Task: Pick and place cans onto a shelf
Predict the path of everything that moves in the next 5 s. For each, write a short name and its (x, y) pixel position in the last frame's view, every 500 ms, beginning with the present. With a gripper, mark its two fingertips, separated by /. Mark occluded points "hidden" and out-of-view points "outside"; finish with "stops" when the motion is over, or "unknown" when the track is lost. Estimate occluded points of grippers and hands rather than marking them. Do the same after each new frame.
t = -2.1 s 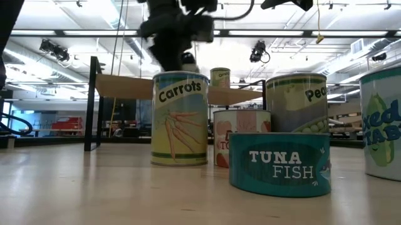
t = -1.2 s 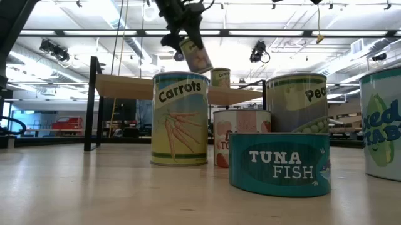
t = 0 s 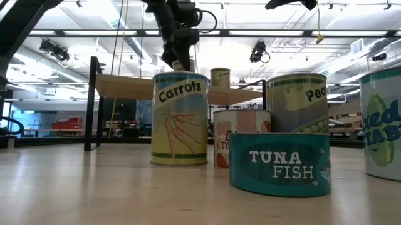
peaches can: (185, 73) (190, 75) (190, 75) (190, 75) (193, 75) (200, 76) stops
robot's left gripper: (182, 76)/(189, 70) (190, 66)/(197, 59) (178, 62)/(186, 53) (162, 65)/(166, 57) (171, 83)/(174, 79) (185, 82)/(190, 80) (181, 70)/(185, 69) (178, 62)/(180, 59) (179, 74)/(181, 72) (183, 76)/(186, 74) (189, 72)/(191, 71)
robot's right gripper: outside/(265, 8) (260, 0)/(265, 9) (260, 2)/(265, 11) (259, 2)/(264, 10) (251, 6)/(256, 14) (247, 2)/(252, 11) (247, 4)/(252, 13) (229, 35)/(234, 40) (208, 61)/(214, 63) (202, 72)/(208, 73) (200, 71)/(206, 72)

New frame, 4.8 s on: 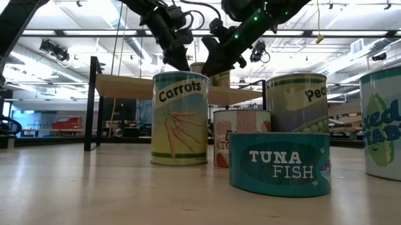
robot's left gripper: (187, 74)/(189, 72) (192, 69)/(195, 68) (187, 72)/(190, 71) (192, 77)/(194, 75) (196, 77)/(198, 75) (195, 77)/(197, 76) (194, 60)/(197, 59) (200, 36)/(202, 33) (189, 6)/outside (178, 19)/outside (183, 52)/(175, 10)
robot's right gripper: (202, 73)/(208, 74) (198, 68)/(204, 70) (196, 65)/(202, 68) (207, 74)/(213, 75) (203, 71)/(209, 73) (202, 70)/(208, 72) (208, 57)/(213, 61) (233, 21)/(237, 27) (256, 7)/(257, 17) outside/(262, 8) outside/(264, 2)

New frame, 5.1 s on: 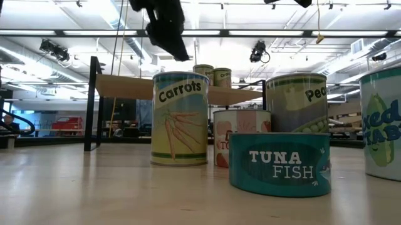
carrots can: (180, 119) (180, 119) (183, 119) (183, 112) (201, 54) (194, 52) (179, 68) (180, 71) (181, 73) stops
robot's left gripper: (185, 59)/(180, 22) (193, 84)/(192, 57) (186, 103)/(179, 88) (185, 113)/(178, 102) (195, 62)/(205, 39) (188, 54)/(201, 44) (174, 70)/(183, 64) (175, 75)/(183, 71) (176, 77)/(182, 73) stops

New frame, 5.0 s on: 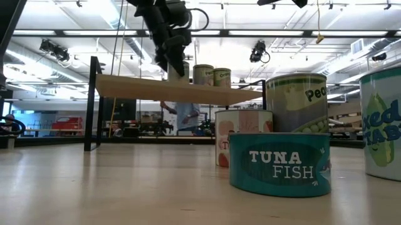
robot's left gripper: (176, 79)/(183, 75) (179, 77)/(184, 74) (183, 74)/(190, 72) (193, 50)/(201, 45) (167, 53)/(171, 46) (158, 68)/(164, 65) (162, 77)/(169, 76) (156, 74)/(163, 72) (155, 45)/(161, 32) (147, 2)/outside outside
robot's right gripper: outside/(258, 4) outside/(258, 4) outside/(256, 1) outside/(256, 1) outside/(256, 1) outside outside outside outside outside outside

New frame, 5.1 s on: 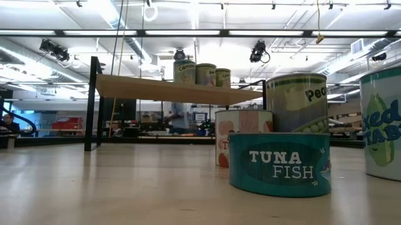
peas can: (297, 119) (297, 119) (297, 119) (297, 119) (297, 119) (296, 119) (297, 119) (298, 119) (294, 116) (261, 86) (219, 49)
robot's right gripper: outside outside outside/(264, 20) (310, 48)/(282, 72) (317, 64)/(272, 78) (314, 69)/(271, 83) (306, 65)/(271, 87) (316, 84)/(276, 98) (297, 99)/(268, 106) (254, 70)/(241, 80) (217, 26)/(213, 40)

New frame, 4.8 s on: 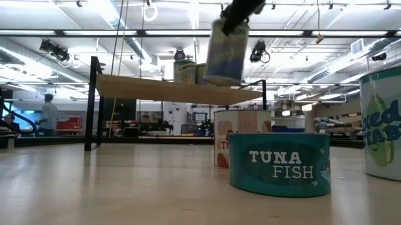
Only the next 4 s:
peas can: (226, 53) (209, 43) (196, 44) (184, 45) (180, 58) (181, 63) (182, 64) (182, 64) (173, 63)
robot's left gripper: outside outside outside outside outside (118, 0)/outside (125, 9)/(123, 1) (127, 14)/(126, 8) (120, 20)/(118, 15)
robot's right gripper: (224, 34)/(218, 47) (204, 24)/(205, 37) (186, 13)/(193, 31) (177, 27)/(184, 39) (173, 42)/(178, 51) (173, 47)/(178, 56) (176, 32)/(182, 40) (199, 49)/(205, 57) (182, 59)/(189, 63)

